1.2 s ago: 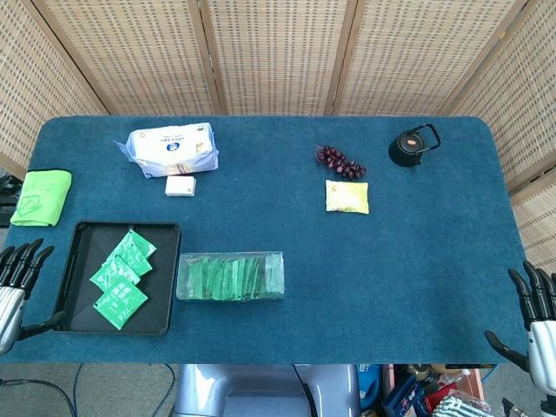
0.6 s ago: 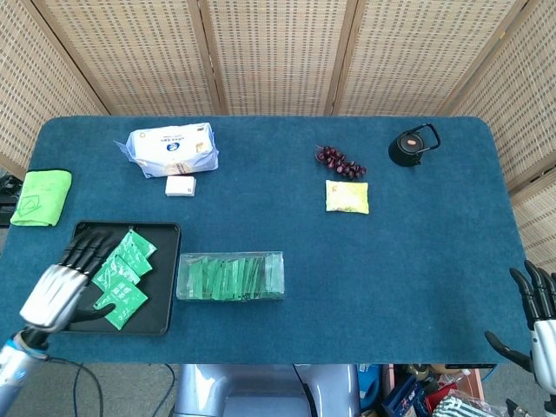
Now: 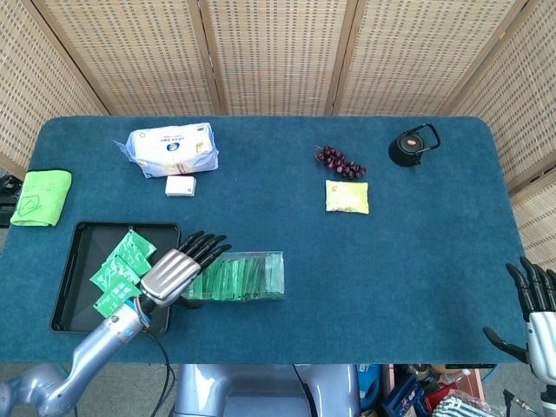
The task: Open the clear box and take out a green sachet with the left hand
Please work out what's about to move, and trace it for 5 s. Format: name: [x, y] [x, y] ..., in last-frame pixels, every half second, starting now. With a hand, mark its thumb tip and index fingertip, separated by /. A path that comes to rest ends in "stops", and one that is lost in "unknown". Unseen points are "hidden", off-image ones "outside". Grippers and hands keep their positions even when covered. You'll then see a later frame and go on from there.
clear plastic box with hinged lid: [230, 276] [230, 276] [231, 274] [232, 272] [232, 270] [232, 266] [232, 264] [230, 267] [229, 267] [230, 261] [231, 257]
left hand: [203, 305]/[231, 246] [216, 301]/[244, 244] [220, 292]/[245, 241] [220, 276]/[241, 228] [215, 256]/[232, 212] [205, 241]/[217, 214] [196, 239]/[204, 229] [192, 242]/[201, 234] [192, 240]/[201, 231] [191, 238]/[200, 203] [198, 240]/[214, 188]

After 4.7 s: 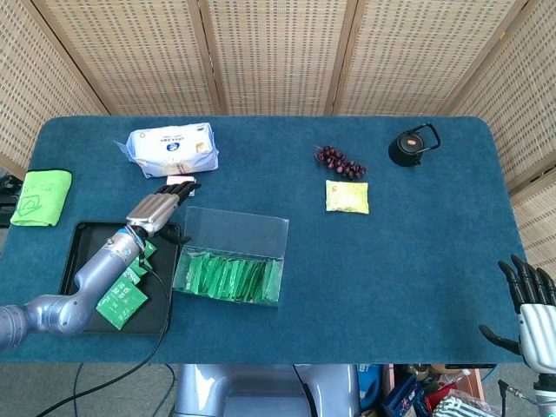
green sachet: [245, 281] [245, 281] [245, 281] [245, 281] [245, 281] [244, 281] [243, 281] [242, 280] [241, 277] [246, 272] [246, 263]
left hand: [190, 238]/[201, 185] [202, 242]/[223, 189] [228, 273]/[255, 247] [239, 278]/[266, 256] [243, 280]/[265, 262] [243, 276]/[257, 265] [244, 272]/[251, 266] [246, 269]/[252, 264] [246, 264]/[253, 260] [248, 257]/[253, 254] [242, 248]/[247, 245]
right hand: [480, 326]/[499, 262] [482, 325]/[502, 261] [486, 324]/[508, 260] [487, 322]/[510, 258] [489, 322]/[511, 258] [490, 321]/[512, 257] [489, 321]/[511, 257] [488, 321]/[510, 258] stops

